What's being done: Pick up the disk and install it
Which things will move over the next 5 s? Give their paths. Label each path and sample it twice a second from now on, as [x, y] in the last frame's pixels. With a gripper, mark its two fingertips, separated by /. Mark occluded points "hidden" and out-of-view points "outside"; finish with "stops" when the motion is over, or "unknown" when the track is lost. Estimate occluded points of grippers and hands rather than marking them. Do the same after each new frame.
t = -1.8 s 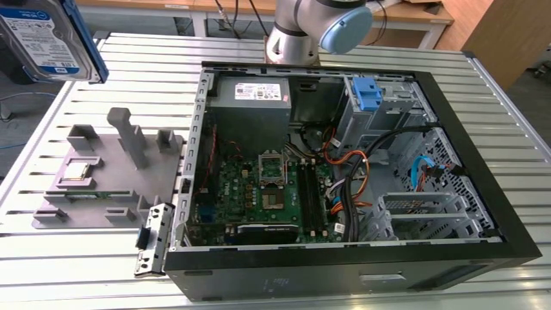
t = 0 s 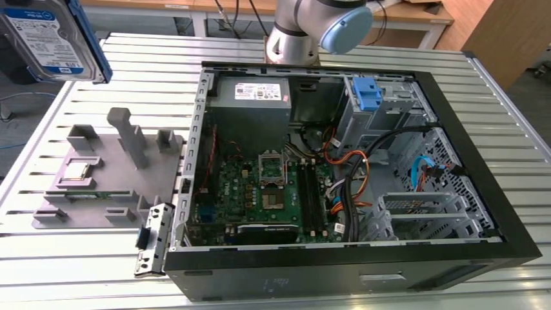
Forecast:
hard disk in blue caddy: [48, 35] [52, 36] [56, 36] [55, 34] [54, 32] [54, 32] [54, 31] [55, 31] [55, 30] [58, 30] [63, 30]

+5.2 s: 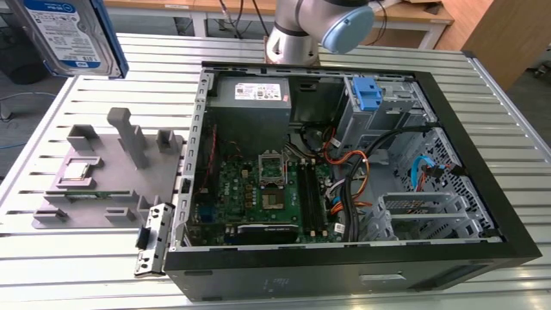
hard disk in blue caddy: [65, 30] [70, 30] [74, 31] [78, 31] [83, 31] [87, 31] [91, 31] [94, 32] [98, 32] [102, 32] [105, 33]

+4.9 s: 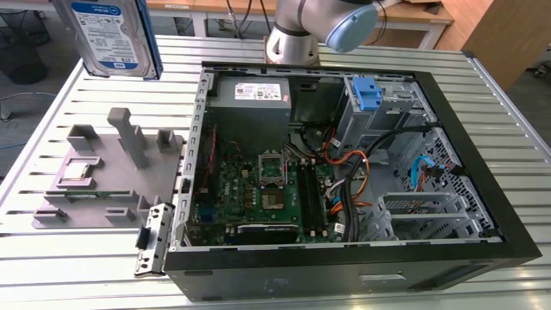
hard disk in blue caddy: [104, 33] [107, 33] [110, 33] [113, 33] [113, 33] [113, 32] [112, 31] [113, 31] stops

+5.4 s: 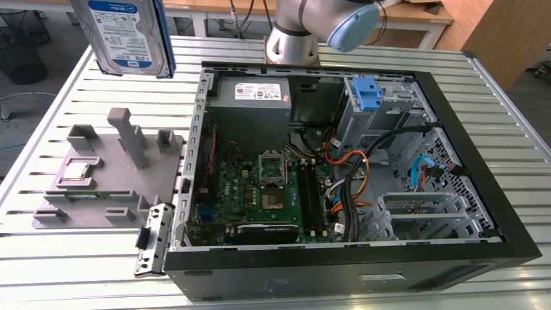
hard disk in blue caddy: [120, 31] [122, 31] [124, 31] [126, 31] [128, 31] [129, 32] [131, 32] [134, 32] stops

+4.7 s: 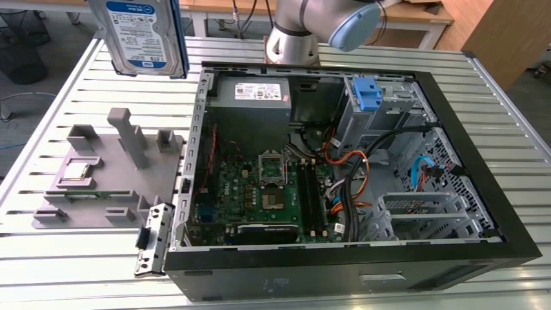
hard disk in blue caddy: [136, 32] [139, 32] [144, 32] [150, 32] [156, 32] [163, 33] [170, 33] [180, 33] [189, 33] [199, 33] [209, 34]

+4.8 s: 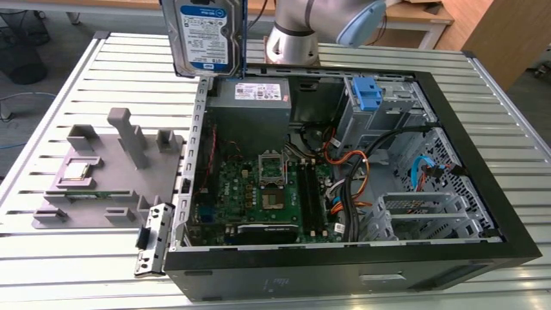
hard disk in blue caddy: [205, 34] [215, 34] [225, 34] [235, 34] [245, 34] [255, 35] [266, 35] [277, 35] [287, 36] [298, 37] [309, 37]
robot gripper: [201, 3]/[204, 0] [212, 4]/[215, 0] [223, 4]/[225, 0] [234, 5]/[236, 1] [245, 5]/[246, 1] [256, 6]/[256, 1] [268, 7]/[268, 2] [280, 8]/[279, 2] [291, 8]/[290, 3] [303, 9]/[302, 3] [316, 10]/[314, 4]

